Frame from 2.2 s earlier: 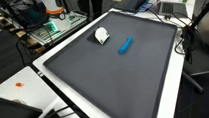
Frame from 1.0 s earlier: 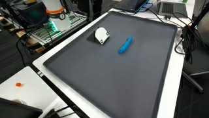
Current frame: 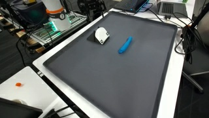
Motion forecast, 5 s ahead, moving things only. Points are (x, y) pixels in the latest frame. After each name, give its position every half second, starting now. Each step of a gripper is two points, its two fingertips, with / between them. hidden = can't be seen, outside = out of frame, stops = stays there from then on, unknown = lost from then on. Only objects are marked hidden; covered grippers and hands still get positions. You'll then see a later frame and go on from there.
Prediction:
white dough scraper: (102, 35) (102, 35) (102, 35) (102, 35) (102, 35) (103, 35) (104, 34) (107, 29) (111, 24) (116, 21) (124, 25)
gripper: (90, 19)/(102, 17) (93, 24)/(105, 23) (96, 28)/(107, 27) (97, 29)/(109, 30) (98, 30)/(109, 30) (100, 32)/(108, 32) (104, 33)/(106, 33) (105, 33)/(106, 33) (109, 27)/(110, 26) (115, 16)/(116, 16) (123, 21)/(124, 21)

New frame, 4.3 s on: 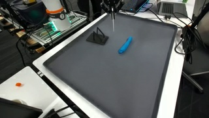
white dough scraper: (113, 20) (122, 24) (129, 28) (132, 32) (133, 34) (132, 35) (132, 36) stops
gripper: (113, 19)/(113, 19) (121, 18)/(121, 18) (128, 26)/(128, 26) (130, 31)/(131, 30) (131, 32)/(132, 32) (131, 33)/(131, 33) (130, 35)/(130, 35) stops

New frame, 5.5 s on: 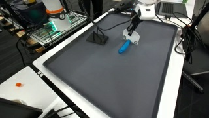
white dough scraper: (131, 37) (132, 33) (133, 32) (132, 34) (131, 36) (130, 38) (129, 39) (129, 39) (129, 39) (129, 38) (130, 36)
gripper: (129, 35)/(130, 35) (130, 32)/(130, 31) (131, 31)/(132, 31) (130, 33)/(130, 33) (128, 36)/(128, 35) (128, 36)/(128, 36) (127, 38)/(127, 38) (127, 38)/(127, 38) (127, 38)/(127, 37) (127, 37)/(127, 36) (127, 36)/(127, 36)

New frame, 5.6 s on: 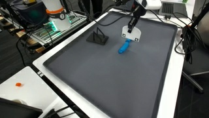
white dough scraper: (131, 33) (130, 36) (129, 38) (128, 39) (128, 40) (128, 41) (129, 41) (129, 40) (130, 39) (130, 39) (129, 41)
gripper: (129, 33)/(129, 32) (128, 35)/(128, 34) (126, 37)/(126, 37) (126, 38)/(126, 38) (126, 39)/(126, 39) (126, 40)/(126, 40) (126, 39)/(127, 39) (127, 39)/(127, 39) (128, 37)/(128, 37) (128, 38)/(128, 37) (126, 40)/(126, 40)

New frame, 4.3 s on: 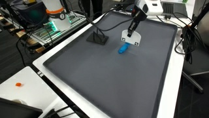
white dough scraper: (131, 38) (130, 40) (128, 42) (127, 43) (126, 44) (126, 44) (127, 44) (127, 42) (122, 35) (117, 26) (112, 26)
gripper: (129, 37)/(129, 36) (127, 39)/(127, 39) (126, 41)/(126, 41) (125, 42)/(125, 42) (124, 43)/(124, 43) (124, 43)/(124, 42) (125, 42)/(125, 42) (124, 41)/(124, 41) (123, 33)/(124, 33) (115, 23)/(116, 22) (107, 22)/(107, 22)

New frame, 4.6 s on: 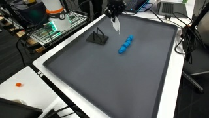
white dough scraper: (116, 24) (111, 26) (106, 28) (103, 29) (103, 31) (103, 34) (103, 35) stops
gripper: (113, 22)/(114, 22) (106, 22)/(106, 22) (102, 25)/(103, 25) (103, 26)/(104, 26) (104, 28)/(105, 28) (103, 31)/(104, 31) (104, 32)/(105, 32) (104, 33)/(105, 33) (105, 33)/(105, 33) (104, 34)/(105, 34) (101, 34)/(106, 35)

